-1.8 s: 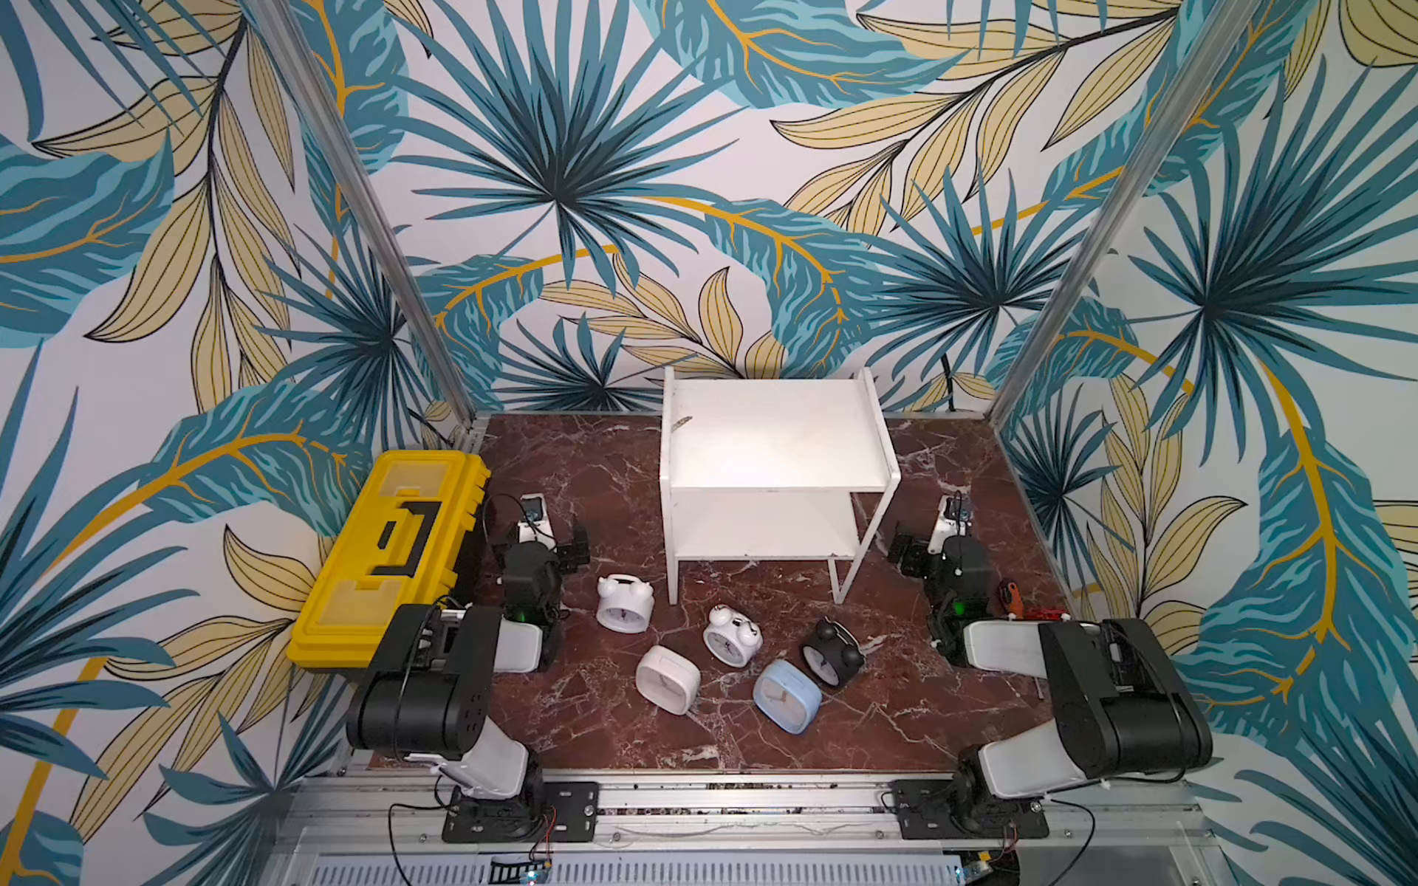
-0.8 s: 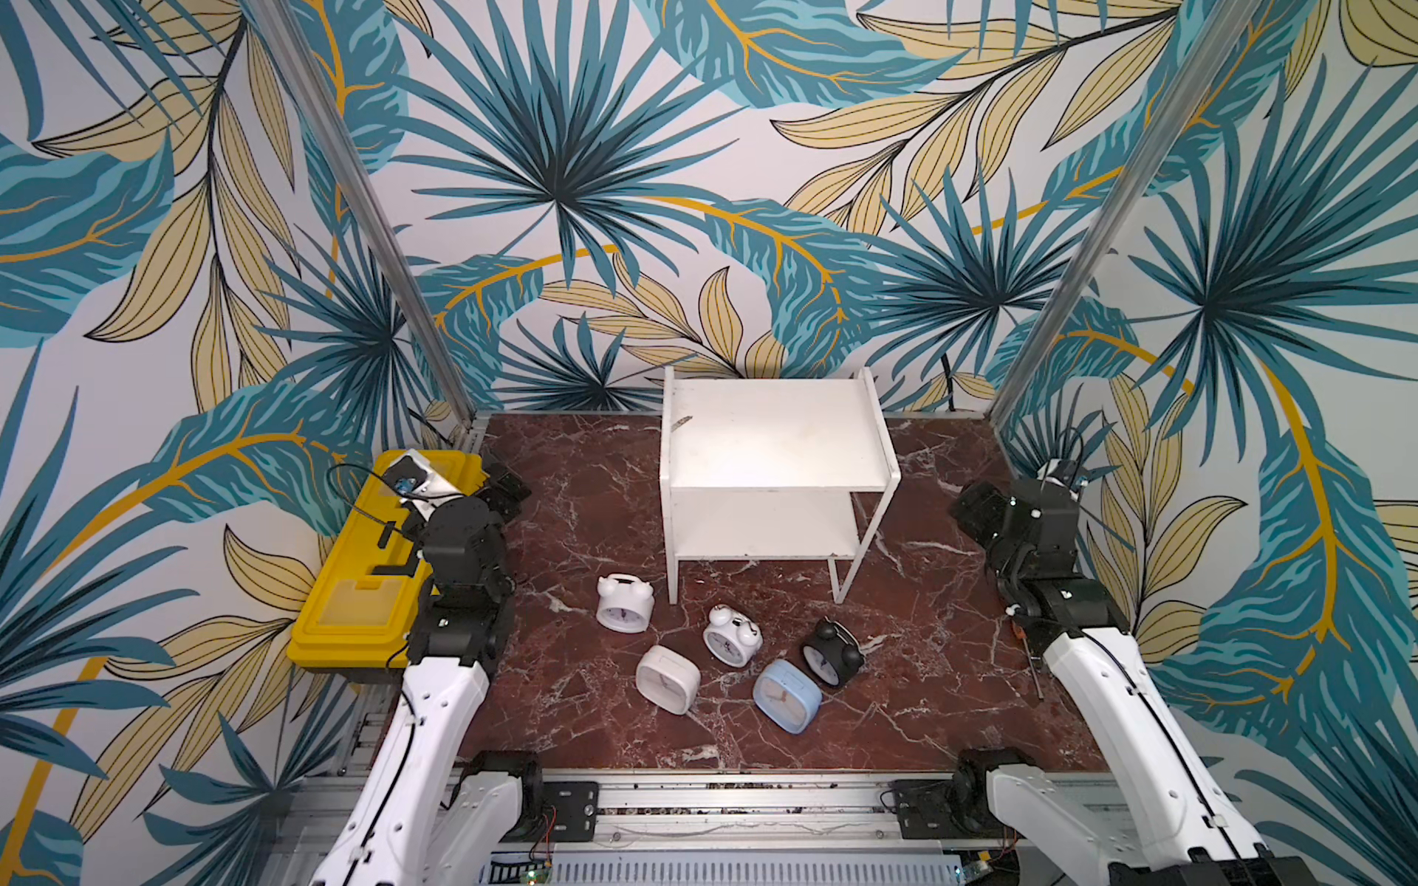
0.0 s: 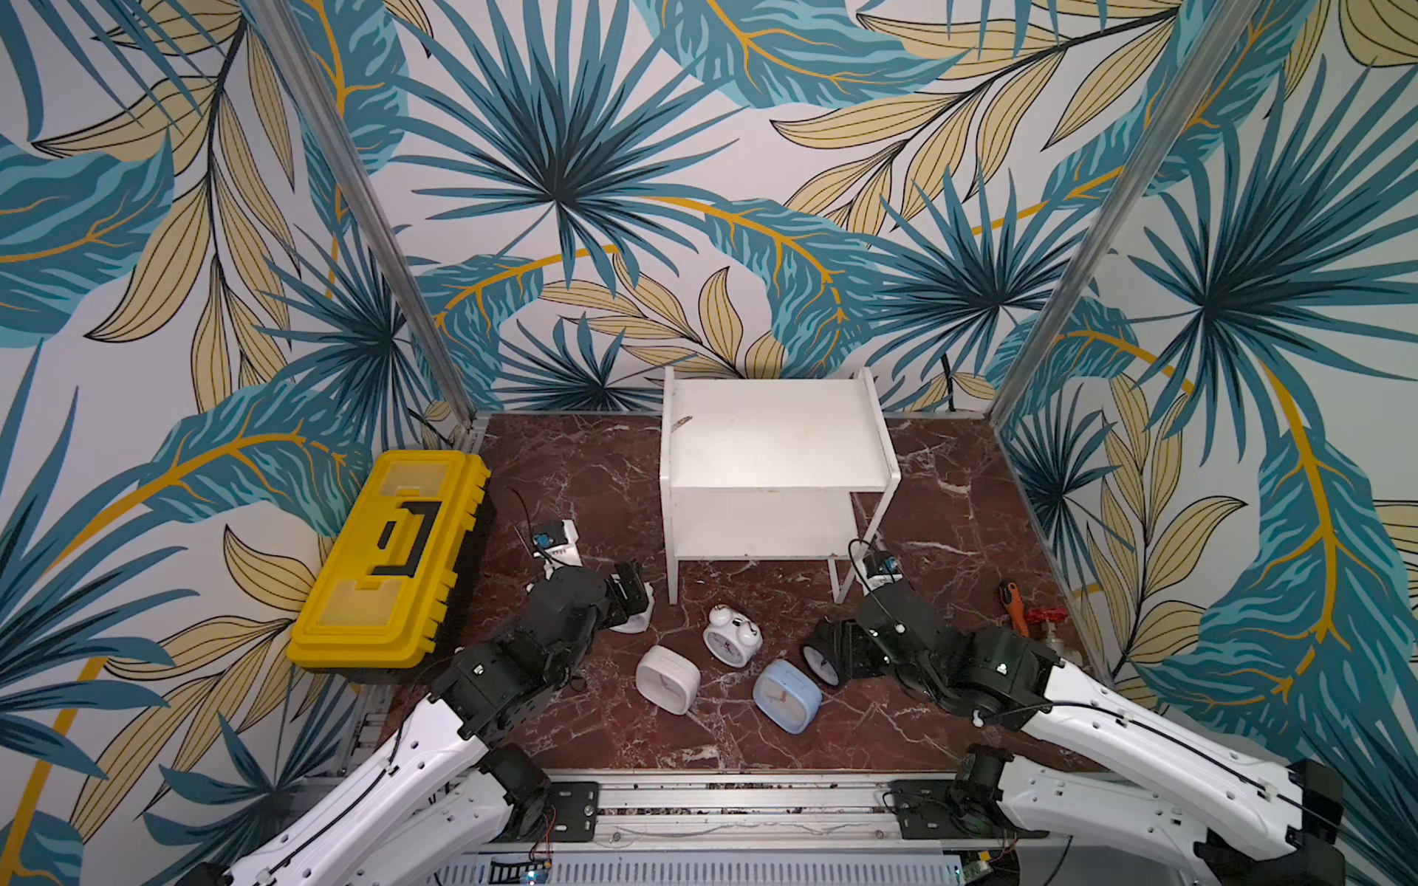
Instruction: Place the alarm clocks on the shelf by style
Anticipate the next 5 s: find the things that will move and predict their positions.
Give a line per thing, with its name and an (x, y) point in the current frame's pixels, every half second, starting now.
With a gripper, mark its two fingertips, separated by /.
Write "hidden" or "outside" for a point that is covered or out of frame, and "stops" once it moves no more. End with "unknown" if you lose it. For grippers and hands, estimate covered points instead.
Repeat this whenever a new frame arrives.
black twin-bell alarm clock: (831, 653) (831, 653) (831, 653) (838, 650) (842, 639) (792, 632) (765, 615) (758, 591) (764, 562) (760, 529) (758, 519)
robot's left gripper: (579, 579)/(638, 562) (595, 577)/(652, 565) (605, 574)/(657, 564) (609, 579)/(658, 570) (609, 570)/(661, 563) (701, 542)/(739, 561) (739, 569)/(751, 597) (743, 569)/(747, 582) (746, 545)/(749, 552) (741, 512)/(743, 516) (739, 508)/(740, 511)
robot's right gripper: (826, 630)/(864, 628) (830, 624)/(861, 621) (837, 634)/(857, 631) (850, 638)/(855, 637) (865, 614)/(868, 613) (829, 610)/(831, 608) (793, 573)/(794, 571) (791, 557)/(792, 556) (793, 528)/(806, 517) (787, 527)/(800, 521) (769, 522)/(774, 519)

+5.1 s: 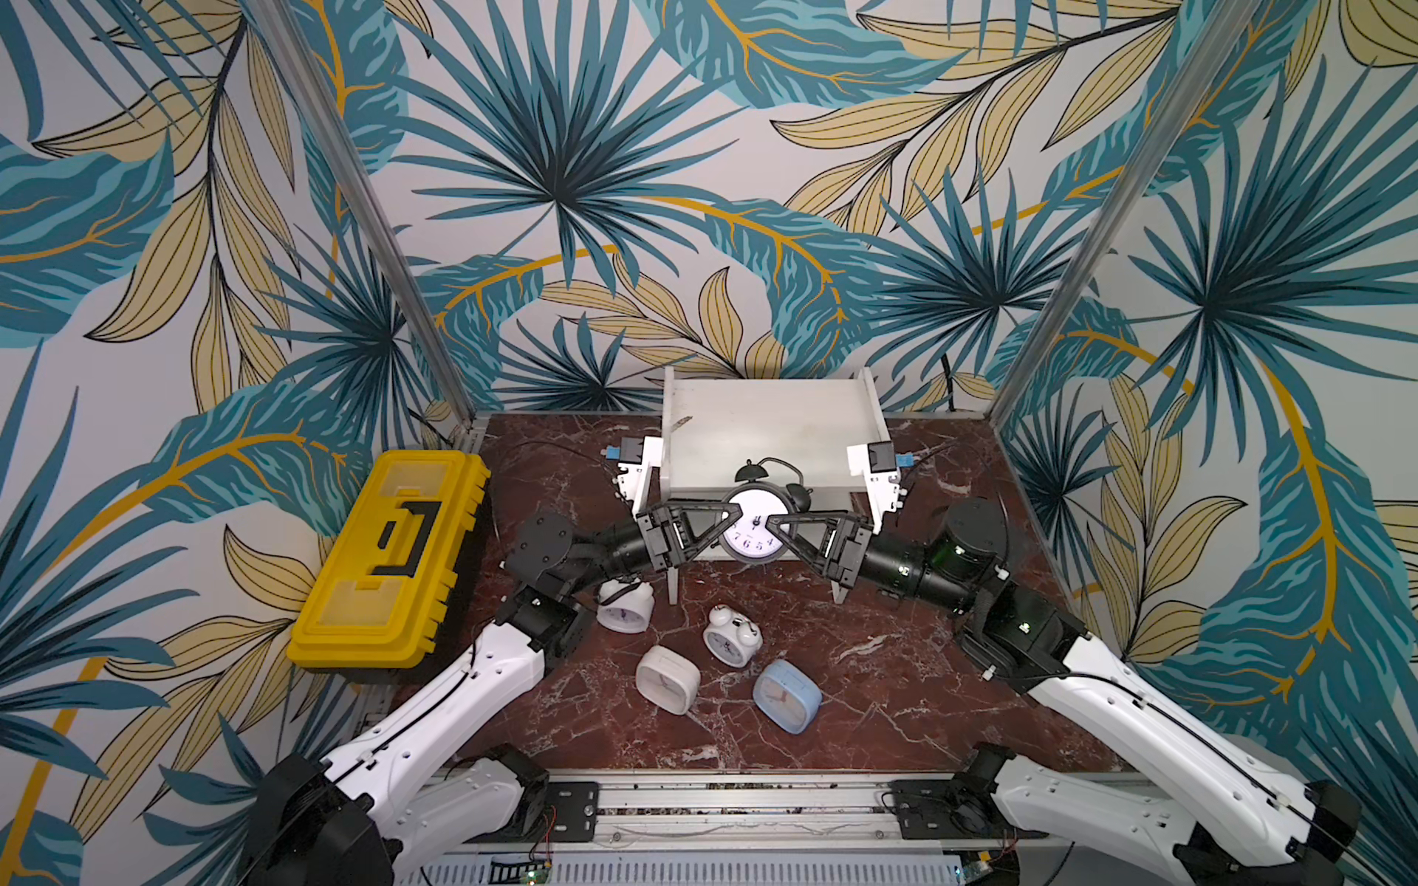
black twin-bell alarm clock: (758, 518) (756, 518) (754, 530) (747, 532) (744, 517) (743, 512) (743, 515) (750, 507) (733, 457) (709, 405) (707, 390)
robot's left gripper: (739, 508)/(740, 511) (738, 507)/(740, 519) (723, 510)/(722, 526) (724, 532)/(725, 541) (724, 515)/(724, 523) (724, 513)/(723, 520) (723, 516)/(722, 524) (722, 514)/(722, 528) (668, 497)/(693, 510) (633, 528)/(655, 531) (644, 530)/(666, 528)
robot's right gripper: (768, 521)/(774, 518) (764, 521)/(772, 517) (768, 533)/(774, 525) (755, 534)/(760, 527) (766, 531)/(773, 521) (768, 516)/(774, 508) (768, 530)/(773, 522) (769, 533)/(775, 525) (765, 457)/(778, 443) (721, 418)/(738, 405) (724, 402)/(740, 389)

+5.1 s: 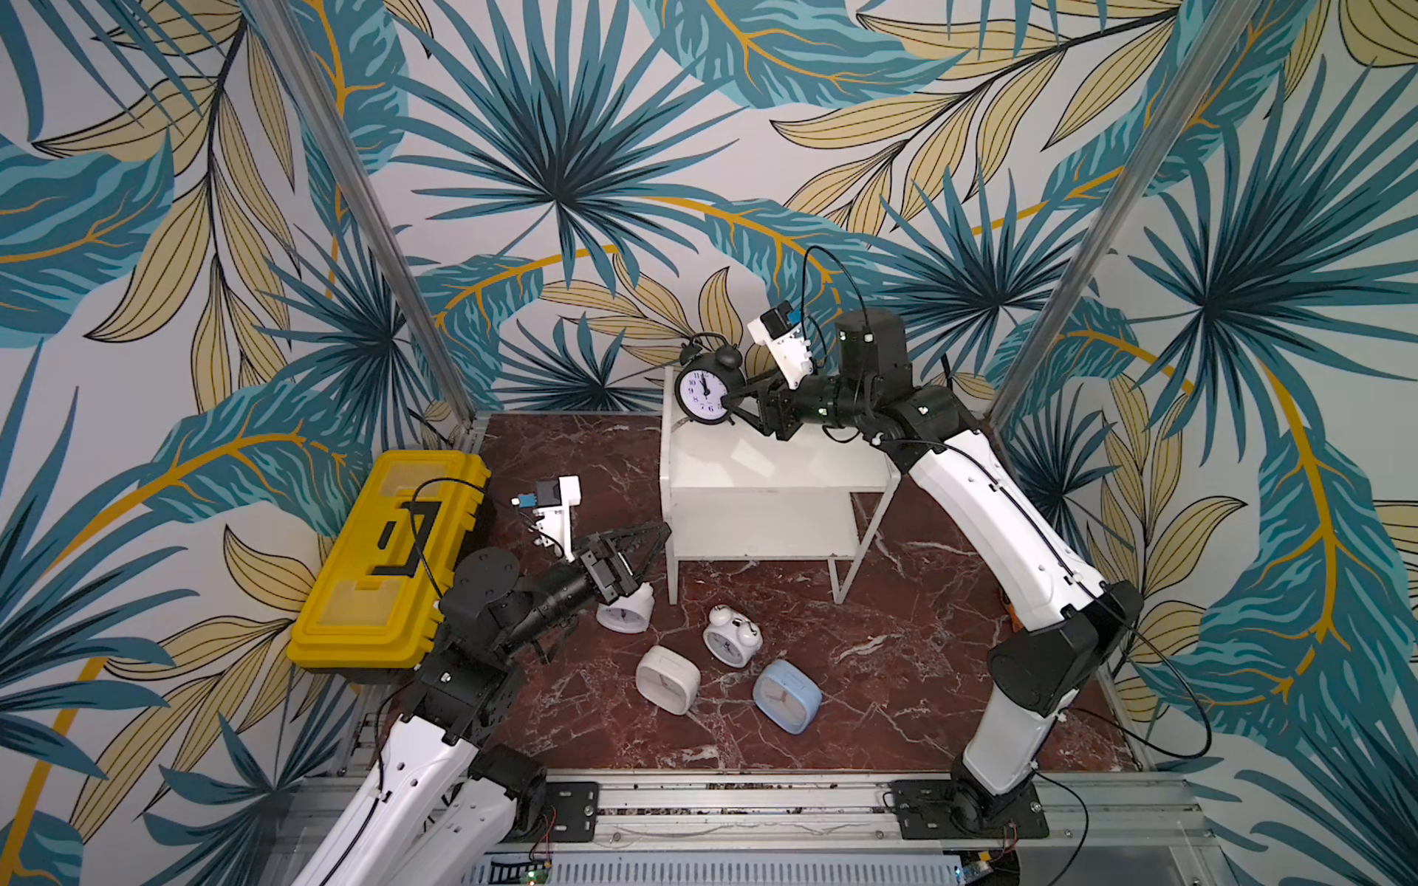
white twin-bell alarm clock: (731, 636) (731, 636) (731, 636) (731, 636) (731, 636) (731, 636) (731, 636) (731, 636) (731, 638) (739, 634) (757, 619)
robot's left gripper: (645, 529)/(667, 528) (647, 529)/(668, 528) (647, 532)/(669, 531) (646, 534)/(669, 534) (598, 552)/(639, 539) (580, 591)/(620, 572) (599, 601)/(632, 580) (595, 594)/(626, 574) (601, 591)/(629, 572) (600, 589)/(629, 569) (591, 582)/(628, 562)
robot's right gripper: (723, 402)/(738, 388) (721, 409)/(737, 395) (730, 414)/(749, 399) (737, 412)/(757, 398) (747, 550)/(769, 525) (746, 636)/(774, 621) (729, 622)/(753, 611) (728, 624)/(747, 616) (732, 620)/(738, 617) (738, 618)/(739, 617) (765, 602)/(766, 602)

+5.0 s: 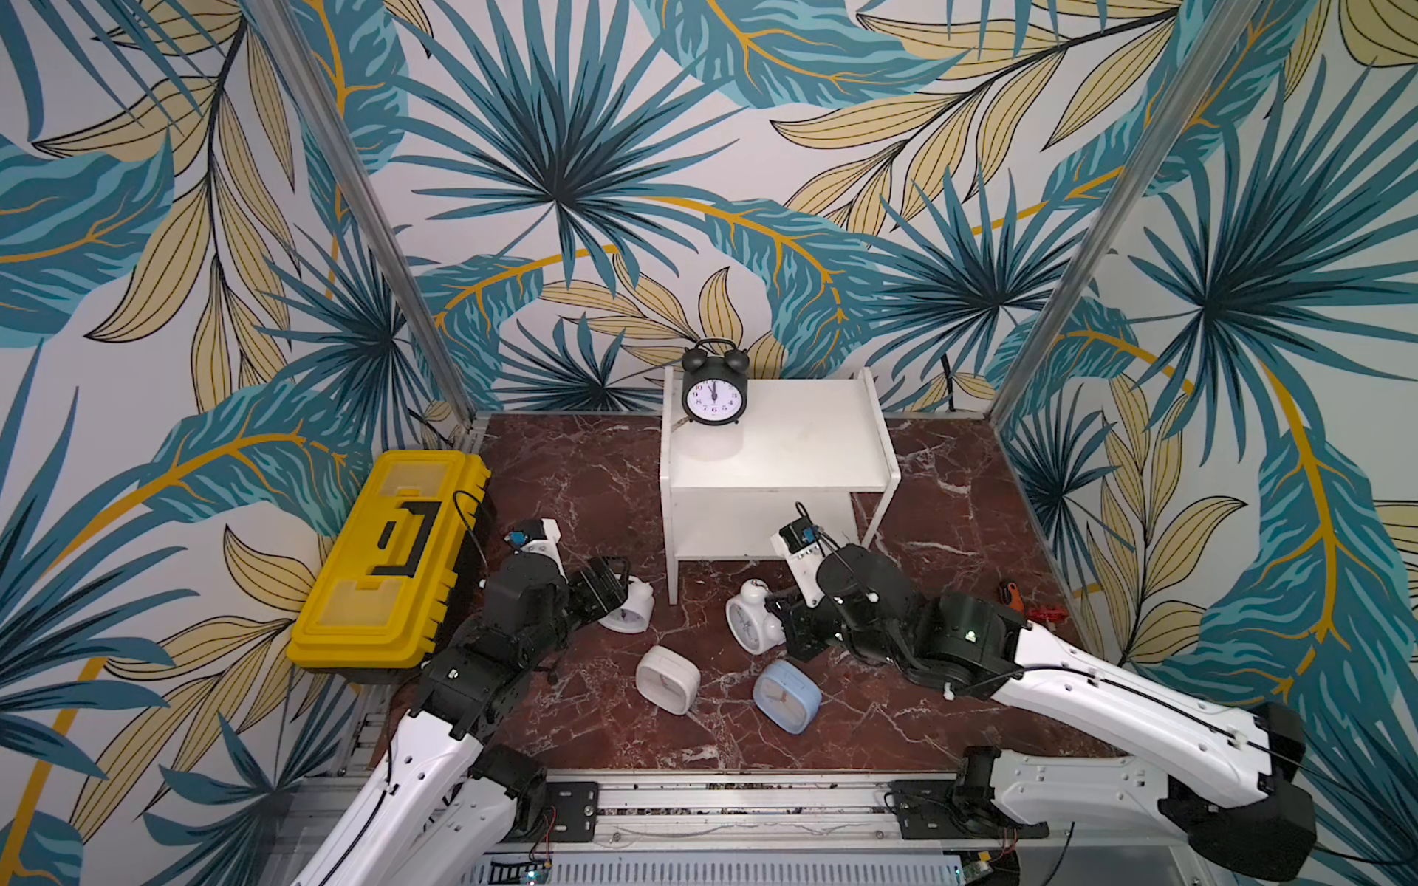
white twin-bell alarm clock: (758, 618) (773, 627) (762, 594) (736, 589) (733, 581) (730, 564) (722, 533) (722, 527) (721, 531) (716, 548) (738, 538)
robot's left gripper: (591, 581)/(628, 561) (624, 553)/(660, 544) (699, 561)/(717, 575) (710, 563)/(717, 584) (717, 562)/(719, 574) (712, 538)/(714, 548) (703, 509)/(703, 517) (705, 508)/(704, 515) (703, 507)/(702, 512) (701, 509)/(705, 520) (716, 534)/(723, 555)
robot's right gripper: (768, 602)/(769, 602) (790, 609)/(791, 608) (791, 573)/(792, 572) (771, 559)/(771, 558) (766, 552)/(766, 551) (769, 532)/(772, 527) (762, 526)/(771, 522) (734, 518)/(740, 512) (731, 516)/(735, 512) (721, 536)/(728, 531) (747, 529)/(750, 524)

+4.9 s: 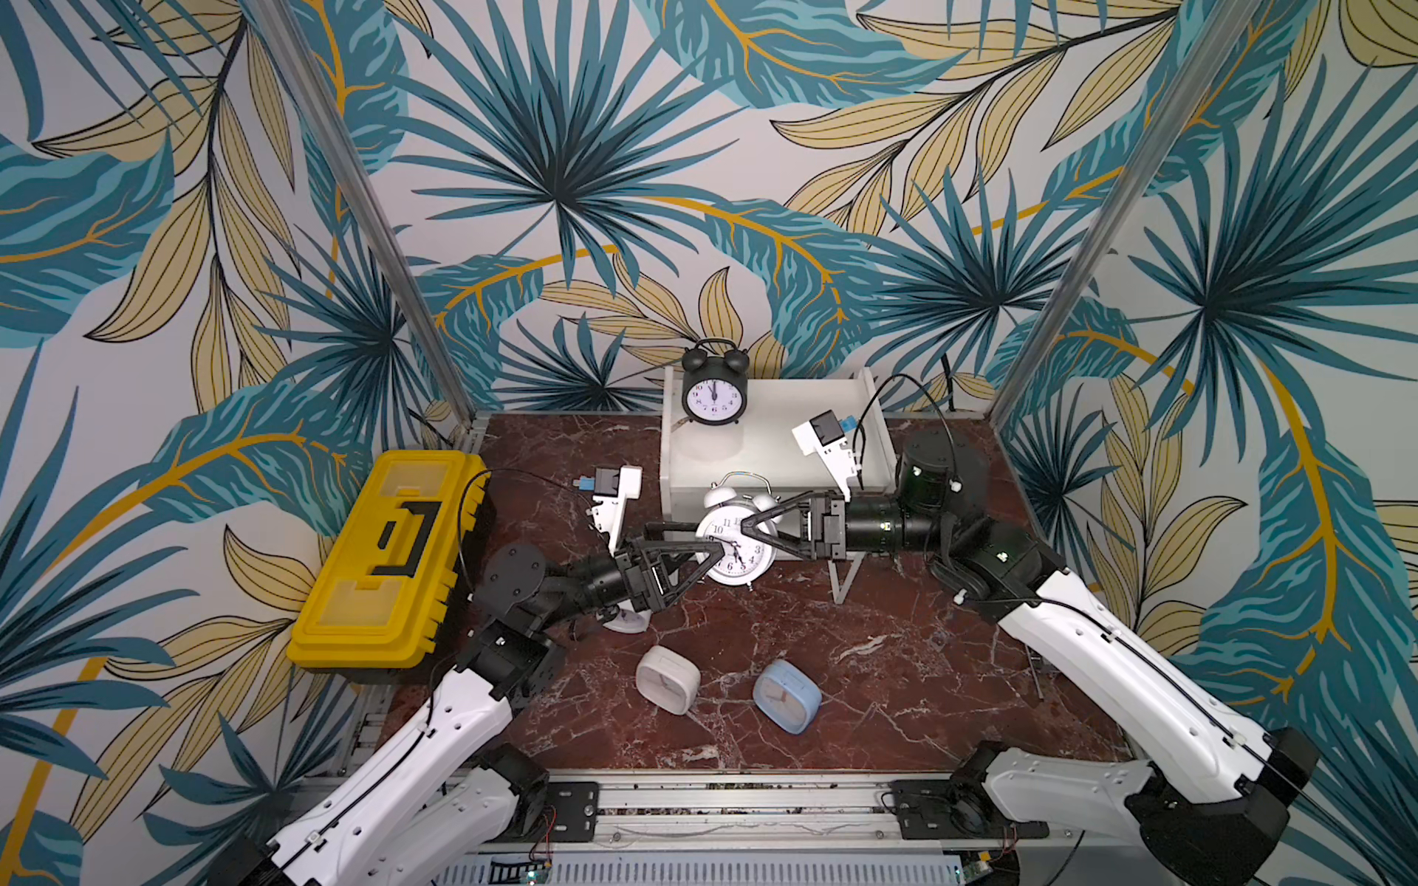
white twin-bell alarm clock: (736, 538) (746, 538) (751, 537) (751, 536) (751, 532) (747, 530) (740, 531) (736, 528) (736, 527) (737, 527) (760, 504)

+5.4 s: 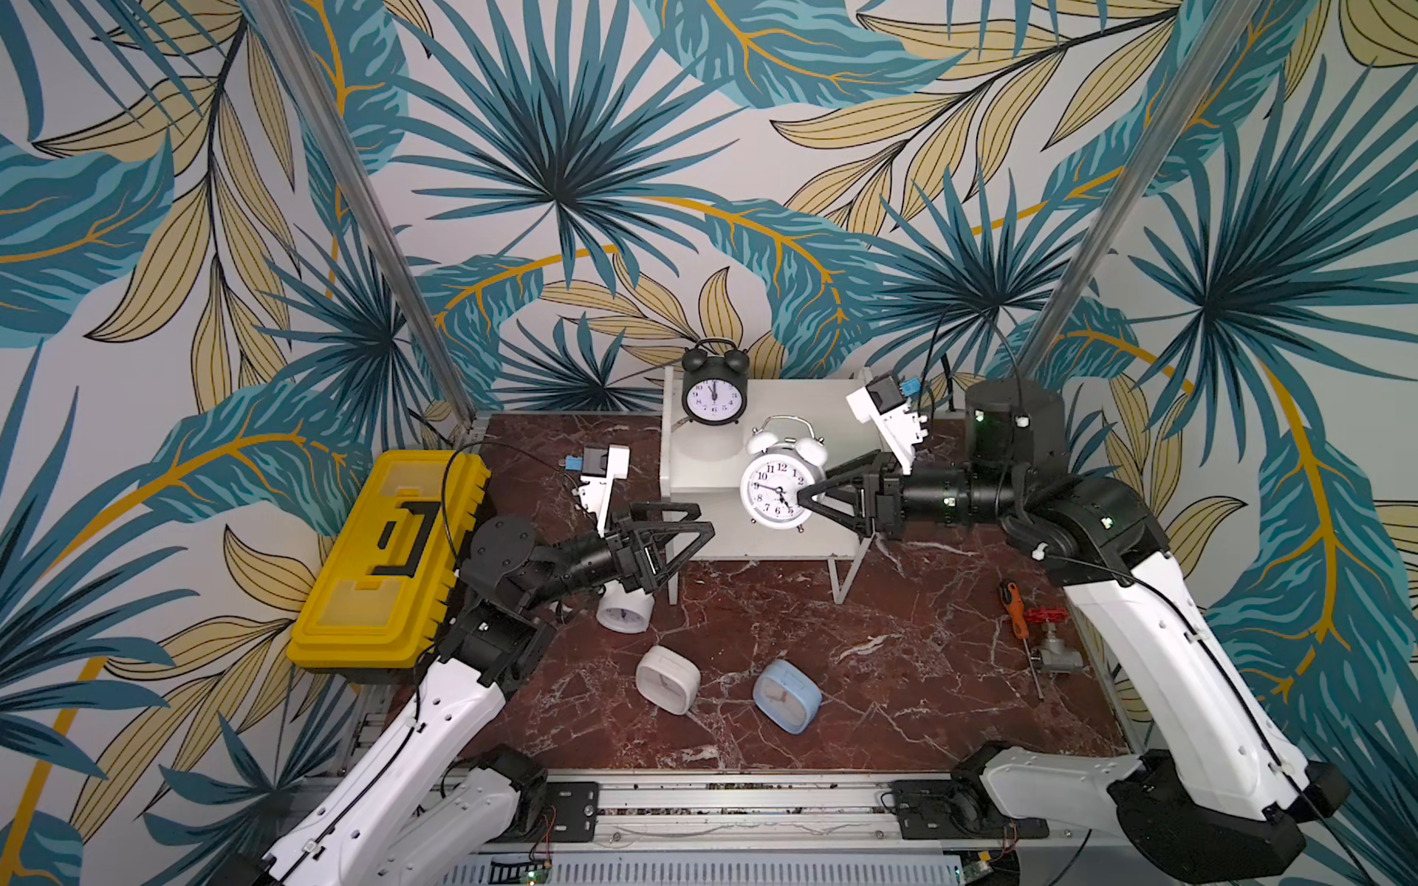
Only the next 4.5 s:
white twin-bell alarm clock: (782, 481) (811, 415) (802, 393) (800, 392) (804, 396) stops
robot's left gripper: (698, 509)/(710, 528) (685, 508)/(699, 523) (679, 513)/(694, 525) (681, 513)/(696, 522) (682, 512)/(697, 521) (683, 516)/(698, 524) (683, 518)/(698, 526) (646, 521)/(678, 517) (550, 565)/(589, 535) (594, 572)/(616, 550)
robot's right gripper: (799, 496)/(809, 484) (819, 421)/(839, 409) (809, 408)/(829, 395) (806, 410)/(828, 395) (808, 416)/(836, 397) (820, 410)/(844, 395) (826, 407)/(847, 395) (830, 407)/(861, 390) (831, 472)/(854, 452) (750, 638)/(766, 615)

